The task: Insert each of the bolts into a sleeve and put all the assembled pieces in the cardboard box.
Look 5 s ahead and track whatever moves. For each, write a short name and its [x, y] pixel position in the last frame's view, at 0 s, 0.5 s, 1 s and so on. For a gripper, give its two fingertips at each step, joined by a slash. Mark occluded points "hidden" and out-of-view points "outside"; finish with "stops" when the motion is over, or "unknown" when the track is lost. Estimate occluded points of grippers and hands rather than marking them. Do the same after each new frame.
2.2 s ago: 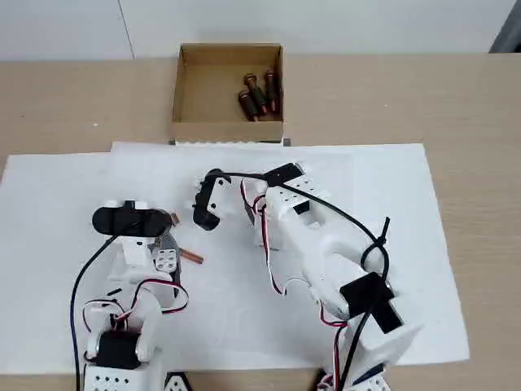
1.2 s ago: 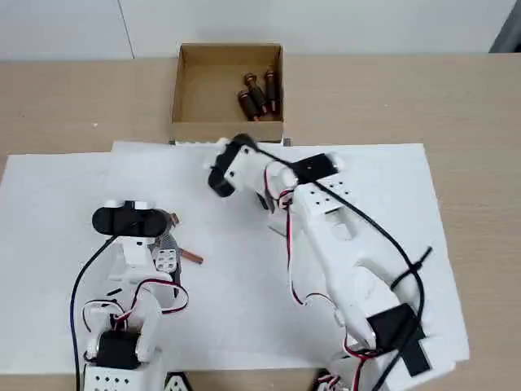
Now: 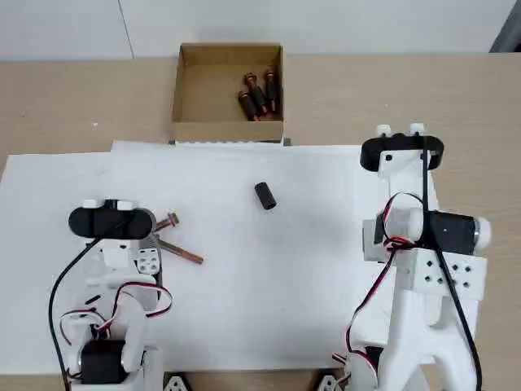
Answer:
copper bolt: [154, 228] [154, 228] [154, 228] [154, 228] [154, 228] [154, 228] hidden hidden hidden hidden [202, 184]
left gripper: [137, 213]/[146, 213] [134, 215]/[143, 216] [131, 217]/[141, 219] [134, 218]/[144, 224] [139, 217]/[151, 230] [145, 216]/[158, 235] [150, 218]/[160, 234] [157, 217]/[164, 230] [171, 204]/[180, 213] [185, 191]/[196, 196] [195, 181]/[208, 182]
right gripper: [384, 230]/[401, 231] [381, 233]/[397, 234] [377, 236]/[393, 237] [375, 236]/[392, 238] [376, 234]/[392, 236] [376, 233]/[392, 235] [376, 233]/[392, 235] [376, 233]/[393, 234] [377, 232]/[395, 234] [378, 231]/[397, 233] [370, 231]/[389, 231]

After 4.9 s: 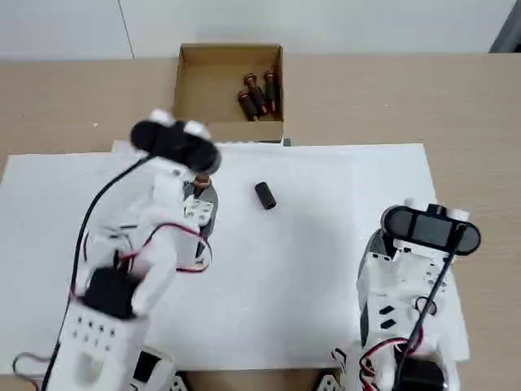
copper bolt: [201, 182] [204, 188] [207, 194] [210, 198] [223, 204] [225, 206] [229, 211] [236, 219] [244, 227] [250, 233] [253, 230]
left gripper: [195, 181]/[208, 182] [192, 183]/[208, 182] [190, 185]/[207, 181] [188, 187]/[208, 181] [201, 192]/[222, 186] [203, 194]/[224, 188] [210, 199]/[230, 194] [218, 206]/[234, 205] [227, 214]/[237, 216] [232, 219]/[245, 226] [216, 212]/[249, 220]
right gripper: [379, 231]/[399, 232] [331, 232]/[351, 229] [283, 234]/[302, 225] [243, 235]/[262, 222] [243, 237]/[260, 222] [243, 237]/[260, 222] [242, 236]/[257, 220] stops

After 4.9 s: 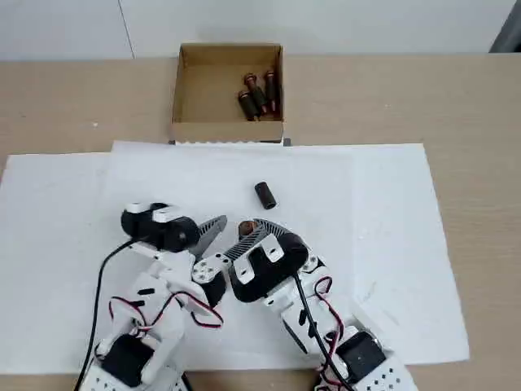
copper bolt: [250, 232] [267, 223] [286, 218] hidden hidden hidden hidden [252, 87] hidden [253, 97] hidden
black sleeve: [252, 235] [268, 227] [286, 222] [287, 155] hidden hidden hidden [247, 87] hidden [250, 93] hidden
left gripper: [225, 217]/[263, 226] [180, 193]/[191, 195] [150, 207]/[158, 209] [155, 209]/[163, 210] stops
right gripper: [242, 236]/[256, 219] [256, 226]/[275, 212] [272, 217]/[295, 213] [273, 153]/[295, 147] [262, 132]/[282, 124] [251, 111]/[269, 101] [242, 94]/[258, 81] [240, 93]/[259, 71] [238, 75]/[262, 48] [257, 101]/[281, 86] [256, 155]/[280, 146]

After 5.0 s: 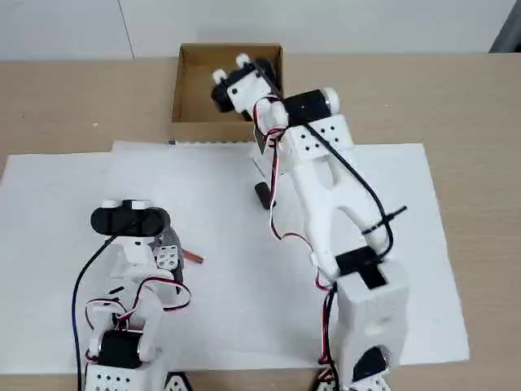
black sleeve: [265, 195] [265, 195] [265, 195] [265, 195] [266, 189] hidden hidden [362, 244] stops
left gripper: [155, 211]/[163, 212] [155, 211]/[163, 212] [155, 211]/[163, 212] [155, 211]/[163, 212] [155, 211]/[163, 212] [155, 211]/[163, 212] [143, 213]/[152, 215] [135, 219]/[144, 221] [135, 234]/[148, 228] [139, 244]/[155, 232] [144, 249]/[164, 234]
right gripper: [256, 155]/[280, 146] [253, 184]/[278, 174] [251, 192]/[275, 183] [254, 196]/[273, 188] [257, 189]/[273, 182] [282, 203]/[297, 197] [329, 236]/[345, 234] [352, 249]/[369, 250] stops

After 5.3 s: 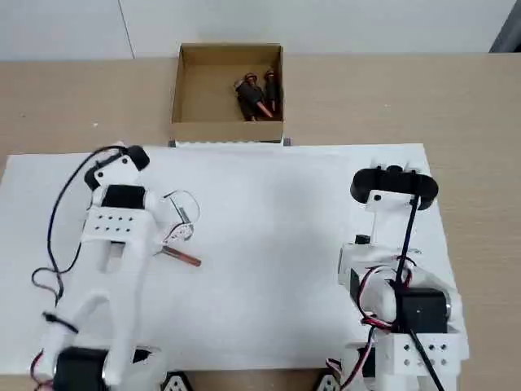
copper bolt: [172, 252] [172, 252] [172, 252] [170, 254] [166, 253] [189, 227] [192, 198] [183, 188] [185, 190] [199, 194] [216, 200]
black sleeve: [363, 242] [362, 242] [361, 241] [361, 238] [363, 235] [373, 231] hidden hidden hidden hidden [263, 233]
left gripper: [147, 253]/[168, 235] [146, 254]/[167, 236] [145, 257]/[166, 238] [148, 257]/[166, 241] [152, 248]/[164, 239] [178, 219]/[191, 214] [183, 191]/[199, 188] [175, 184]/[193, 181] [175, 187]/[194, 182] [182, 189]/[201, 183] [193, 193]/[211, 186]
right gripper: [354, 247]/[371, 249] [353, 247]/[370, 249] [353, 245]/[370, 248] [353, 243]/[370, 245] [354, 240]/[371, 242] [361, 235]/[383, 239] [364, 241]/[387, 243] [353, 239]/[375, 239] [335, 228]/[356, 226] [291, 234]/[311, 227] [253, 239]/[272, 227]

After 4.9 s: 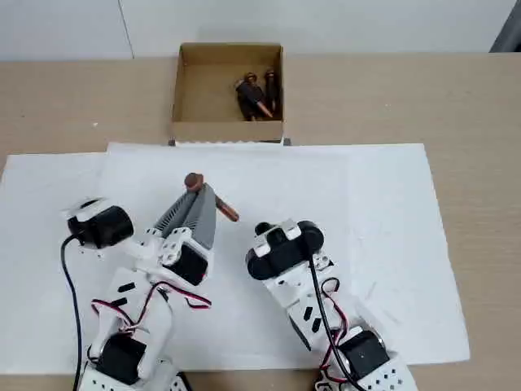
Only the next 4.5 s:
copper bolt: [211, 197] [231, 209] [237, 214] [249, 228] [249, 231] [252, 234] [262, 230] [280, 219] [306, 200] hidden
black sleeve: [265, 232] [254, 235] [253, 234] [253, 234] [253, 234] [254, 236] [263, 232] [282, 222] [307, 205] [304, 172]
left gripper: [188, 191]/[206, 183] [208, 199]/[227, 194] [217, 206]/[235, 202] [234, 220]/[256, 220] [234, 217]/[265, 220] [227, 209]/[256, 214] [206, 208]/[229, 211] [175, 215]/[183, 215] [179, 218]/[187, 218] [179, 218]/[187, 218]
right gripper: [256, 239]/[274, 227] [246, 241]/[262, 226] [244, 239]/[259, 223] [245, 238]/[260, 221] [245, 239]/[259, 222] [245, 239]/[258, 223] [252, 235]/[267, 218] [271, 225]/[289, 209] [293, 202]/[316, 193] [290, 168]/[313, 160]

